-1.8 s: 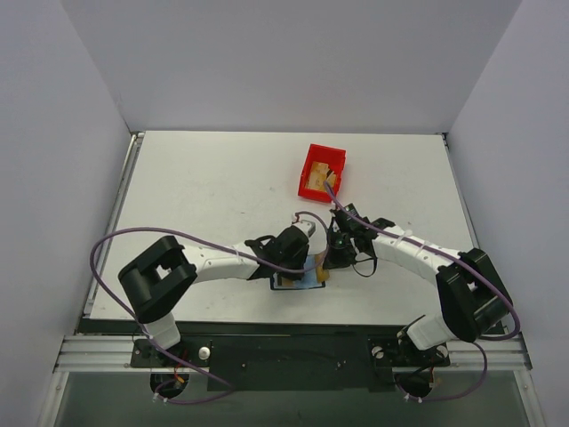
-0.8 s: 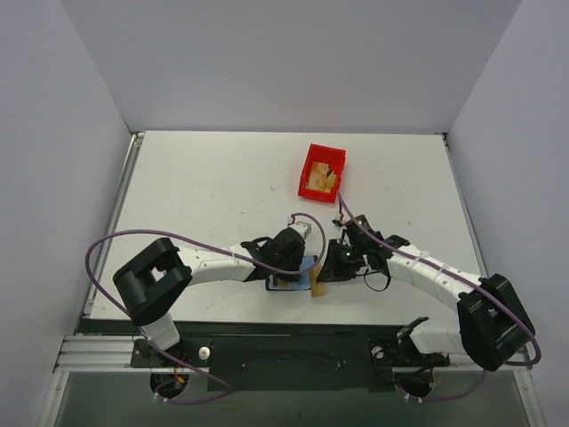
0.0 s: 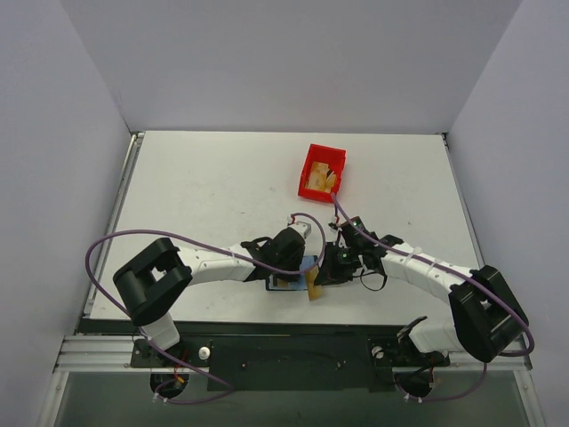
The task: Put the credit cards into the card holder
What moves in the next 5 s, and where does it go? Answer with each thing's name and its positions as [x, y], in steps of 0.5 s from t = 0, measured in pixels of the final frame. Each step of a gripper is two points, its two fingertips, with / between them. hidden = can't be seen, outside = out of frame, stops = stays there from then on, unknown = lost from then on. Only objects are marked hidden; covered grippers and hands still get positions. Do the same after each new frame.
gold credit card: [314, 286] [314, 287] [310, 281] [306, 276] [304, 271] [294, 271] [284, 278] [281, 278] [280, 276] [280, 276] [285, 276]
robot's left gripper: [297, 276]/[297, 276] [297, 276]/[297, 276] [296, 276]/[296, 276] [286, 270]/[286, 270] [268, 269]/[268, 269] [267, 266]/[267, 266] [261, 264]/[261, 264] [265, 268]/[265, 268] [267, 266]/[267, 266] [268, 270]/[268, 270] [269, 277]/[269, 277]
robot's right gripper: [315, 283]/[315, 283] [316, 286]/[316, 286] [312, 279]/[312, 279] [307, 276]/[307, 276] [306, 273]/[306, 273] [295, 272]/[295, 272] [287, 278]/[287, 278] [284, 277]/[284, 277] [283, 275]/[283, 275] [283, 276]/[283, 276] [287, 275]/[287, 275]

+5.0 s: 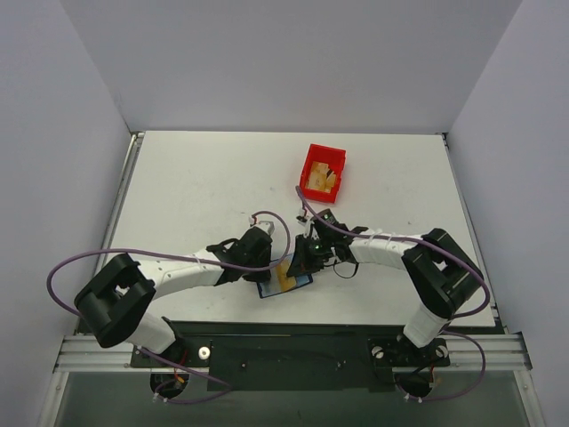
robot's left gripper: [269, 277]/[269, 277] [269, 278]/[269, 278] [269, 278]/[269, 278] [269, 278]/[269, 278] [269, 278]/[269, 278] [269, 278]/[269, 278] [269, 278]/[269, 278] [269, 278]/[269, 278] [268, 279]/[268, 279] [257, 280]/[257, 280] [252, 287]/[252, 287]

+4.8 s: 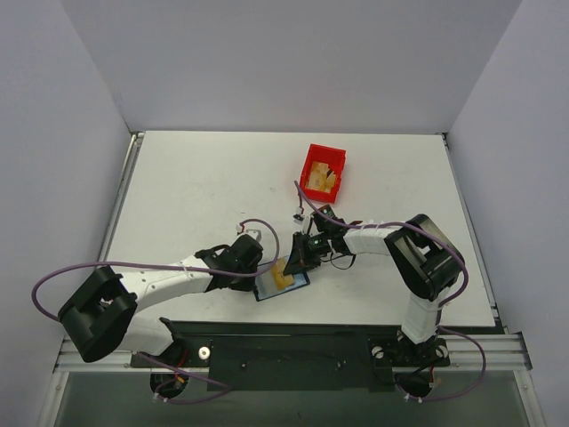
gold credit card: [282, 274] [281, 276] [278, 278] [274, 279] [271, 281] [274, 279] [278, 278] [288, 276] [292, 276] stops
navy blue card holder: [280, 278] [281, 278] [281, 278] [281, 278] [281, 278] [285, 277] [288, 276] [298, 274] [301, 274] stops
robot's left gripper: [252, 287]/[252, 287] [253, 287]/[253, 287] [253, 287]/[253, 287] [254, 287]/[254, 287] [254, 287]/[254, 287] [258, 284]/[258, 284] [260, 283]/[260, 283] [263, 282]/[263, 282] [267, 281]/[267, 281] [276, 279]/[277, 279] [280, 277]/[281, 277]
robot's right gripper: [284, 274]/[284, 274] [283, 276]/[283, 276] [280, 277]/[280, 277] [275, 280]/[275, 280] [271, 280]/[273, 280] [274, 277]/[279, 277] [276, 275]/[281, 275] [287, 275]/[294, 274] [291, 275]/[297, 274] [289, 276]/[296, 276] [290, 273]/[300, 272]

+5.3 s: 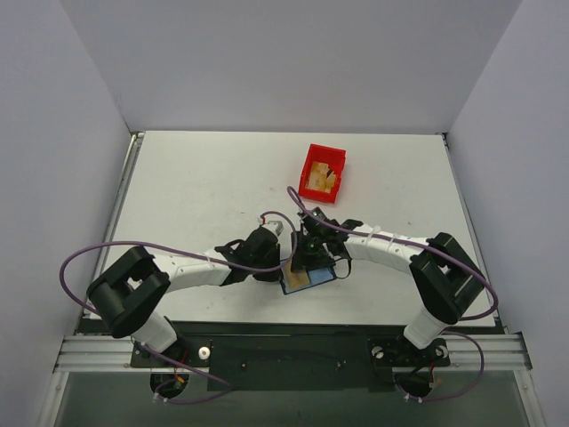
robot's right gripper: [293, 269]/[304, 269] [303, 267]/[303, 267] [308, 265]/[308, 265] [302, 268]/[302, 268] [302, 268]/[302, 268] [320, 256]/[329, 255] [327, 235]/[358, 234] [318, 257]/[341, 254] [322, 261]/[339, 259] [333, 263]/[342, 261] [340, 264]/[342, 264]

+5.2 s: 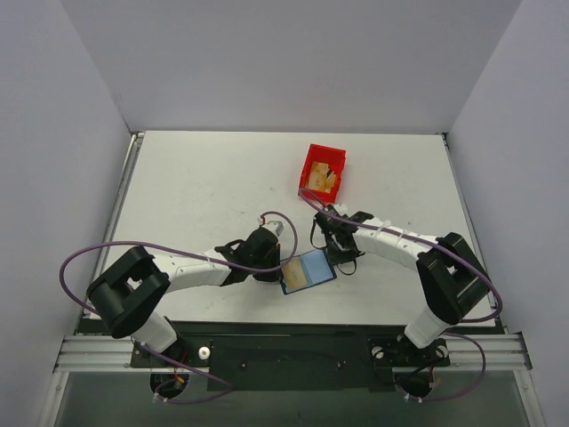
navy blue card holder: [308, 271] [305, 267] [297, 270] [292, 272] [293, 272] [293, 271] [291, 271] [291, 271] [292, 270] stops
robot's left gripper: [282, 277]/[282, 277] [282, 276]/[283, 276] [281, 276]/[281, 276] [262, 269]/[263, 269] [255, 267]/[255, 267] [255, 260]/[256, 260] [263, 256]/[264, 256] [285, 273]/[285, 273] [280, 281]/[280, 281] [281, 280]/[282, 280] [291, 253]/[292, 254]
robot's right gripper: [339, 261]/[339, 261] [326, 254]/[326, 254] [292, 263]/[292, 263] [281, 278]/[281, 278] [269, 284]/[281, 284] [286, 259]/[287, 259] [291, 273]/[291, 273] [290, 272]/[290, 272] [291, 270]/[291, 270] [301, 255]/[310, 256] [305, 264]/[314, 266]

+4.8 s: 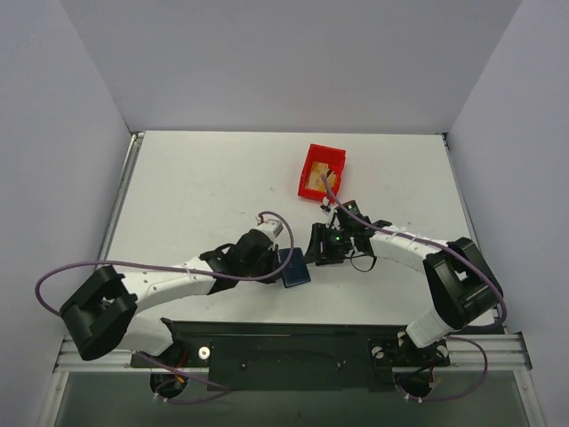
navy blue card holder: [294, 268] [294, 268] [294, 267] [295, 263] [302, 260] [319, 252] [337, 249] [320, 267] [308, 271] stops
robot's left gripper: [282, 274]/[282, 274] [292, 260]/[292, 260] [284, 270]/[284, 270] [285, 267]/[285, 267] [287, 266]/[287, 266] [275, 254]/[276, 254] [266, 253]/[267, 253] [258, 255]/[258, 255] [279, 254]/[280, 254] [303, 264]/[304, 264] [306, 267]/[307, 267]
robot's right gripper: [304, 262]/[313, 263] [305, 265]/[314, 266] [305, 265]/[314, 266] [298, 264]/[308, 265] [296, 264]/[299, 265] [322, 240]/[323, 240] [338, 249]/[339, 249] [297, 271]/[310, 265] [329, 247]/[337, 247] [335, 256]/[335, 256] [330, 257]/[330, 257]

